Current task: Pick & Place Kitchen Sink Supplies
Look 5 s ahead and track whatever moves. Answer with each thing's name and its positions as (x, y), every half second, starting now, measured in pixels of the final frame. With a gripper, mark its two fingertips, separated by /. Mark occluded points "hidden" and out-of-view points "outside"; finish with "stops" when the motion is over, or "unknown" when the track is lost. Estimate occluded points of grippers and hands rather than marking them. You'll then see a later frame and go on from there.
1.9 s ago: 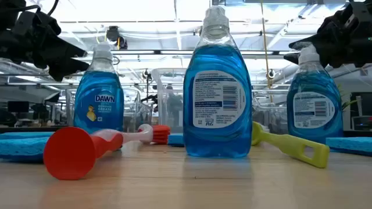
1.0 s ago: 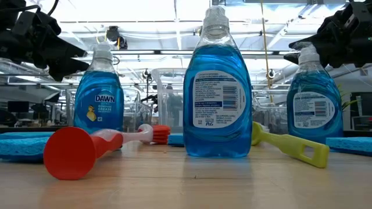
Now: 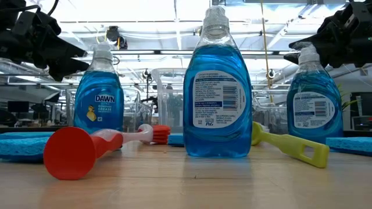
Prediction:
robot's left gripper: (92, 67)/(86, 54) (92, 67)/(86, 54) (92, 67)/(86, 54) (93, 65)/(86, 56) (93, 65)/(86, 56) (93, 60)/(87, 50) (94, 58)/(87, 47) stops
robot's right gripper: (290, 54)/(286, 62) (290, 53)/(286, 62) (290, 53)/(286, 62) (290, 53)/(286, 62) (293, 21)/(287, 31) outside/(291, 11) outside/(283, 3) outside/(293, 3) outside (333, 1)/(317, 15) (328, 26)/(312, 37)

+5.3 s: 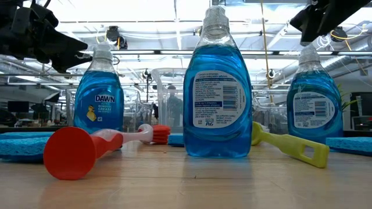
blue dish soap bottle: (314, 99) (314, 99) (314, 99) (314, 99) (315, 99) (314, 99) (315, 97) (307, 77) (292, 44) (276, 12) (272, 18)
robot's right gripper: (319, 33)/(304, 42) (321, 37)/(303, 50) (315, 46)/(298, 57) (313, 56)/(297, 65) (315, 70)/(303, 75) (313, 69)/(302, 74) (312, 68)/(303, 73) (306, 49)/(297, 56) (301, 8)/(290, 16) outside outside

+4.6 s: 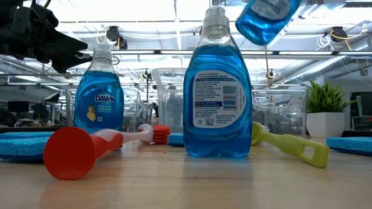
blue dish soap bottle: (273, 6) (272, 21) (273, 38) (277, 55) (274, 69) (271, 82) (267, 96) (267, 106) (268, 107) stops
robot's right gripper: outside outside (284, 16)/(285, 21) (282, 37)/(285, 39) (276, 52)/(280, 52) (269, 66)/(273, 67) (262, 80)/(266, 80) (265, 91)/(269, 91) stops

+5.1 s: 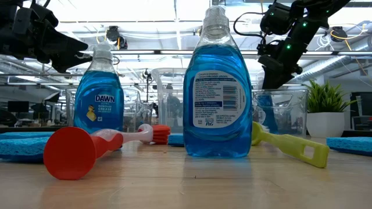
robot's left gripper: (94, 58)/(87, 47) (94, 58)/(87, 47) (94, 58)/(87, 47) (94, 58)/(87, 47) (93, 60)/(88, 45) (93, 60)/(88, 44) (94, 54)/(88, 38) (89, 44)/(82, 25) (90, 42)/(85, 22) (98, 41)/(94, 19) (101, 52)/(99, 33)
robot's right gripper: (263, 91)/(269, 91) (264, 87)/(270, 87) (265, 73)/(272, 74) (265, 47)/(269, 53) (278, 22)/(277, 32) (290, 16)/(286, 29) (295, 21)/(290, 34) (295, 33)/(290, 45) (293, 42)/(288, 53) stops

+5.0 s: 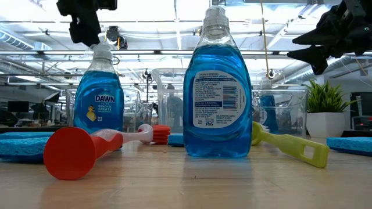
robot's left gripper: (101, 52)/(99, 33) (107, 61)/(104, 43) (109, 70)/(108, 54) (113, 69)/(110, 54) (112, 70)/(110, 55) (112, 73)/(110, 61) (112, 83)/(109, 72) (111, 83)/(107, 73) (107, 85)/(104, 75) (106, 85)/(104, 75) (104, 84)/(103, 78)

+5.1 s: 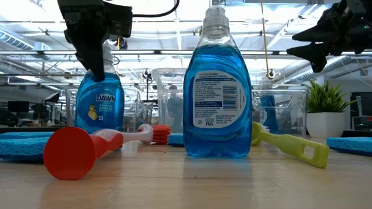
blue dish soap bottle: (100, 97) (120, 64) (140, 32) (176, 8) (206, 1) (210, 2) (210, 2) (210, 2) (209, 3) (211, 5) (213, 7)
robot's left gripper: (104, 84)/(103, 78) (104, 82)/(102, 75) (127, 26)/(126, 13) outside outside outside outside outside outside outside outside
robot's right gripper: (293, 37)/(288, 49) (292, 37)/(288, 49) (292, 35)/(288, 48) (295, 2)/(286, 18) outside outside outside outside outside outside outside

